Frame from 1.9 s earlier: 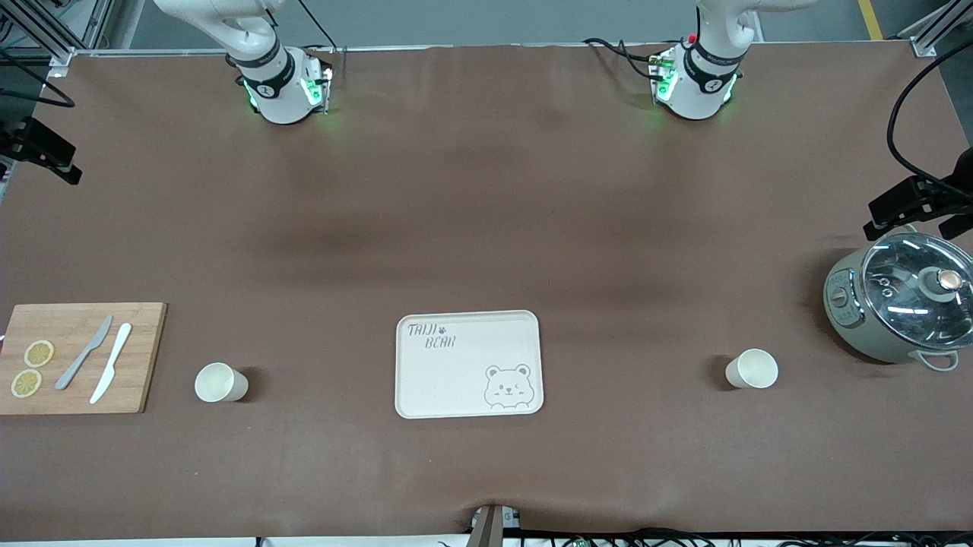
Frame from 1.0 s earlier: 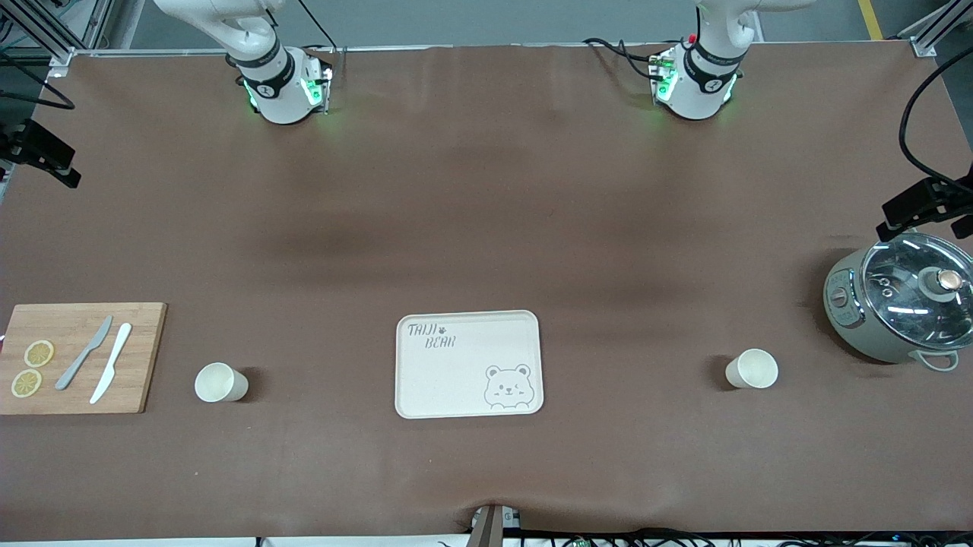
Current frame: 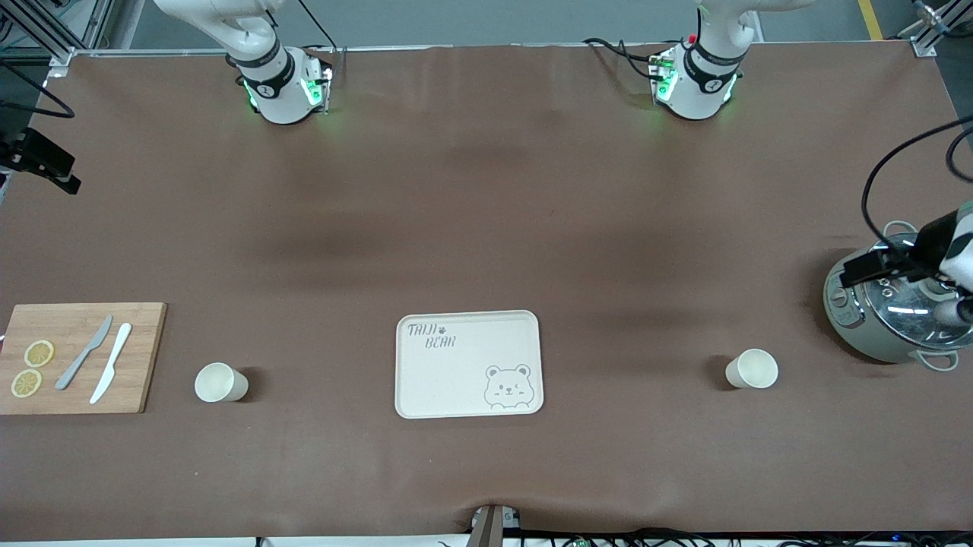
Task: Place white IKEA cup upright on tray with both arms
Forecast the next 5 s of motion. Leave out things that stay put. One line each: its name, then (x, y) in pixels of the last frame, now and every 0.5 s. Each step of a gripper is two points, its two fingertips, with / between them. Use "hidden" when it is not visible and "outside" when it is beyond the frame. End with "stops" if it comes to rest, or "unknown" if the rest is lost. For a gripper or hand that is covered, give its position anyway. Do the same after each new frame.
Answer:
white cup: (751, 369) (751, 369) (751, 369) (751, 369) (751, 369) (751, 369) (751, 369) (751, 369) (754, 371) (737, 386) (706, 393)
robot's left gripper: (845, 282)/(904, 276) (815, 329)/(869, 323) (791, 354)/(840, 349) (765, 364)/(810, 359) (754, 364)/(797, 359) (752, 363)/(794, 358) (753, 369)/(790, 362) (761, 368)/(774, 365) (766, 370)/(768, 370) (750, 385)/(752, 384) (718, 389)/(720, 388)
robot's right gripper: (7, 185)/(76, 189) (12, 184)/(82, 188) (13, 183)/(82, 187) (0, 200)/(72, 201) (37, 238)/(106, 236) (66, 313)/(128, 313) (92, 362)/(146, 364) (126, 388)/(175, 390) (141, 392)/(188, 395) (158, 392)/(203, 394) (166, 390)/(210, 391)

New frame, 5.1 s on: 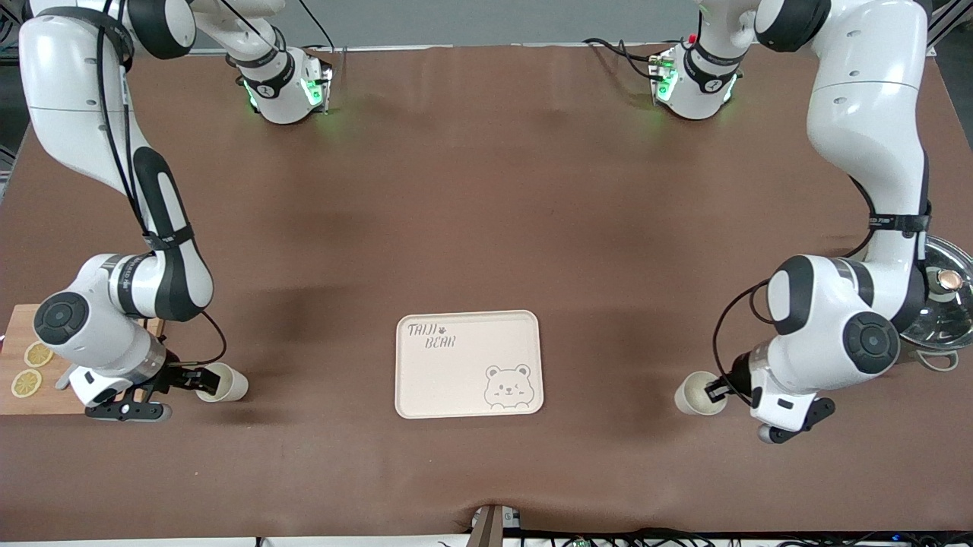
white cup: (220, 383) (220, 383) (221, 383) (224, 392) (244, 397) (269, 400) (358, 388) (401, 379) (414, 369) (420, 369) (425, 368)
white cup: (701, 394) (647, 390) (588, 384) (533, 364) (522, 353) (512, 343) stops
robot's left gripper: (712, 389)/(713, 388) (654, 385)/(656, 384) (597, 379)/(598, 378) (542, 358)/(544, 357) (526, 346)/(528, 345) (521, 339)/(523, 338) (516, 343)/(528, 336) (512, 353)/(535, 338) (526, 368)/(561, 343) (591, 369)/(626, 338) (635, 357)/(676, 329)
robot's right gripper: (168, 389)/(212, 391) (174, 385)/(217, 386) (186, 389)/(208, 389) (204, 394)/(206, 394) (207, 395)/(209, 395) (251, 402)/(253, 402) (341, 387)/(342, 387) (383, 378)/(384, 378) (402, 369)/(403, 369) (405, 368)/(407, 368) (405, 368)/(415, 370)

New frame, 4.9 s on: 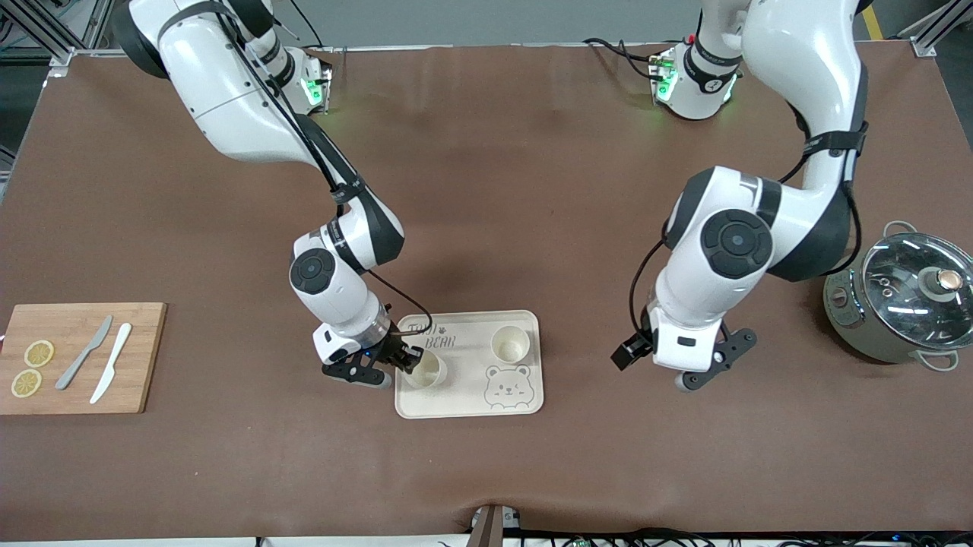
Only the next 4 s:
robot's left gripper: (625, 361)/(664, 332) (664, 347)/(710, 323) (729, 327)/(780, 311) (790, 301)/(848, 292) (840, 265)/(904, 258) (868, 239)/(938, 232) (866, 241)/(935, 234) (868, 241)/(936, 234) (877, 240)/(947, 232)
robot's right gripper: (408, 369)/(411, 369) (391, 368)/(421, 373) (375, 363)/(415, 371) (263, 330)/(314, 335) (68, 290)/(134, 289) (4, 303)/(77, 305) (15, 304)/(85, 305) (51, 302)/(114, 303) (59, 302)/(121, 304)

